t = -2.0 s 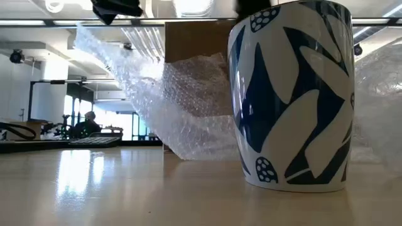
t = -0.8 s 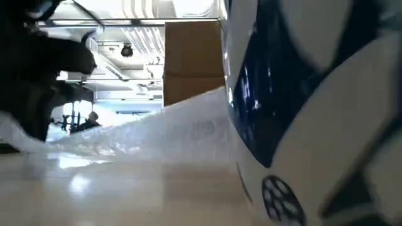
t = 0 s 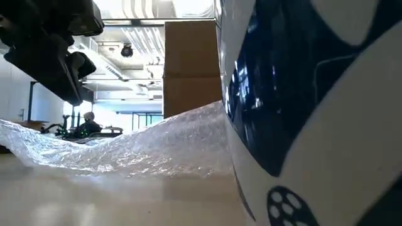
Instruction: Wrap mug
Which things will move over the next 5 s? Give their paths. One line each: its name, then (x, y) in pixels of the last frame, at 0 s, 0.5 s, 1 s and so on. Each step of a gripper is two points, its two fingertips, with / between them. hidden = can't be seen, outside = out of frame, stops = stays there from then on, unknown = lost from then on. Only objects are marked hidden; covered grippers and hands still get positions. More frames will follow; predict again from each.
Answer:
blue and white patterned mug: (342, 104) (336, 85) (342, 85) (325, 90) (308, 94) (297, 97) (307, 86) (283, 49) (212, 47) (194, 100) (189, 114)
clear bubble wrap sheet: (217, 135) (217, 138) (217, 138) (219, 138) (222, 137) (223, 137) (224, 136) (227, 135) (229, 133) (228, 131) (226, 129)
left gripper: (76, 106)/(82, 101) (71, 105)/(77, 100) (74, 102)/(80, 99) (73, 101)/(79, 97) (72, 100)/(78, 96) (70, 99)/(76, 95) (68, 98)/(74, 94) (57, 112)/(63, 108) (25, 138)/(30, 132) (0, 116)/(6, 114) (19, 69)/(31, 72)
right gripper: outside outside outside outside outside outside outside outside (215, 33)/(207, 20) (206, 76)/(198, 46) (267, 67)/(274, 43)

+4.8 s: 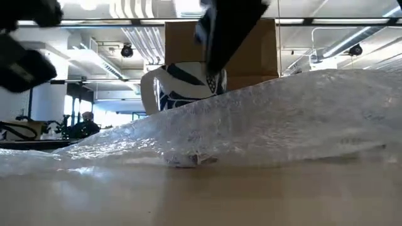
clear bubble wrap sheet: (226, 129) (226, 129) (226, 129) (223, 122) (193, 123) (163, 124) (164, 124) (165, 124) (163, 124) (159, 127) (161, 126)
left gripper: (0, 75)/(9, 78) (48, 60)/(63, 62) (76, 67)/(82, 60) (90, 63)/(95, 57) (131, 47)/(132, 42) (172, 31)/(168, 26) (178, 50)/(173, 52) (183, 65)/(177, 73) (183, 65)/(177, 73) (181, 66)/(175, 74) (180, 69)/(172, 78)
right gripper: (212, 74)/(199, 41) (351, 55)/(388, 45) (391, 85)/(401, 82) (327, 43)/(335, 48) (258, 47)/(269, 51) (188, 52)/(202, 55) (188, 43)/(198, 47) (194, 33)/(200, 38) (227, 51)/(236, 52) (208, 69)/(217, 71) (202, 57)/(210, 59)

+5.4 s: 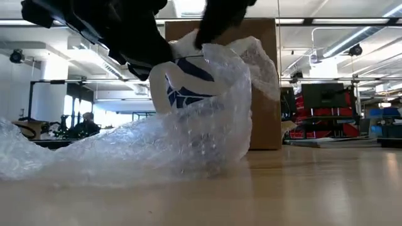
blue and white patterned mug: (198, 111) (196, 111) (195, 110) (203, 109) (203, 109) (203, 110) (205, 109) stops
clear bubble wrap sheet: (162, 126) (161, 123) (154, 128) (155, 127) (154, 128) (154, 128) (153, 129) stops
left gripper: (179, 70)/(170, 82) (174, 72)/(165, 84) (169, 73)/(160, 85) (182, 19)/(139, 54) (184, 39)/(150, 68) (186, 55)/(155, 78) (186, 56)/(157, 74) (185, 58)/(167, 72) (186, 53)/(153, 66) (144, 57)/(120, 64) (57, 100)/(63, 94)
right gripper: (197, 48)/(203, 50) (233, 56)/(241, 54) (204, 75)/(214, 77) (209, 80)/(218, 82) (202, 72)/(212, 73) (201, 71)/(210, 73) (214, 61)/(222, 63) (220, 37)/(226, 39) (213, 65)/(221, 66) (218, 52)/(235, 55) (258, 43)/(275, 40)

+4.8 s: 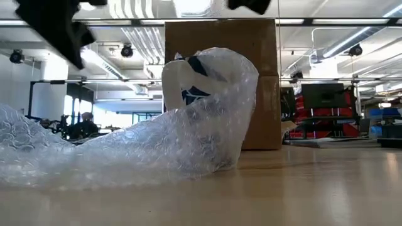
blue and white patterned mug: (208, 110) (208, 110) (202, 110) (196, 110) (197, 110) stops
clear bubble wrap sheet: (151, 131) (151, 131) (146, 114) (140, 98) (149, 95) (160, 99) (146, 94) (129, 94) (146, 95) (164, 105) (168, 105)
left gripper: (80, 70)/(84, 65) (22, 144)/(30, 137) (83, 94)/(84, 90) (143, 43)/(137, 44) (182, 41)/(173, 44) (201, 59)/(190, 65) (182, 33)/(166, 39) (88, 35)/(99, 23) (105, 69)/(127, 48) (182, 45)/(167, 61) (183, 50)/(167, 67)
right gripper: (231, 9)/(261, 14) (298, 95)/(295, 78) (274, 94)/(272, 79) (250, 92)/(248, 80) (238, 66)/(250, 60) (233, 41)/(258, 42) (221, 72)/(230, 77) (217, 72)/(226, 77) (215, 72)/(224, 77) stops

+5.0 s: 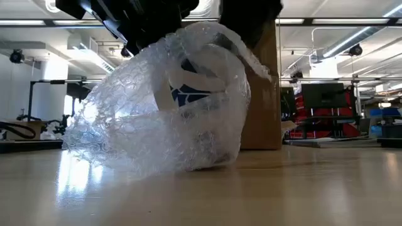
blue and white patterned mug: (200, 110) (195, 111) (193, 111) (194, 111) (194, 111) (195, 111) (197, 110) (189, 110) (200, 110) (199, 110) (197, 111)
clear bubble wrap sheet: (168, 105) (163, 106) (165, 99) (172, 88) (173, 92) (180, 101) (185, 100) (178, 102) (192, 109) (190, 109) (188, 108)
left gripper: (183, 50)/(167, 67) (123, 63)/(132, 59) (128, 55)/(135, 48) (195, 33)/(177, 40) (203, 42)/(188, 49) (199, 62)/(187, 68) (198, 68)/(187, 74) (170, 74)/(159, 80) (104, 40)/(125, 20) (122, 95)/(121, 72) (144, 83)/(138, 72)
right gripper: (215, 69)/(224, 73) (212, 68)/(221, 73) (210, 68)/(219, 73) (210, 69)/(219, 73) (210, 69)/(219, 74) (210, 70)/(219, 75) (217, 48)/(226, 51) (199, 55)/(212, 60) (205, 87)/(214, 88) (203, 87)/(212, 88) (201, 72)/(210, 74)

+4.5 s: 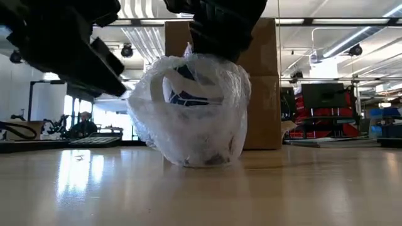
left gripper: (122, 95)/(121, 72) (144, 83)/(138, 72) (165, 71)/(155, 73) (178, 63)/(166, 73) (178, 63)/(166, 72) (165, 52)/(146, 61) (141, 40)/(114, 46) (126, 45)/(104, 47) (120, 44)/(101, 47) (116, 44)/(99, 47) (112, 50)/(98, 48)
right gripper: (203, 87)/(212, 88) (201, 72)/(210, 74) (200, 58)/(207, 60) (201, 62)/(209, 64) (201, 67)/(210, 68) (199, 61)/(209, 63) (205, 74)/(213, 75) (200, 69)/(209, 71) (196, 76)/(205, 76) (199, 57)/(203, 54) (216, 77)/(204, 56)

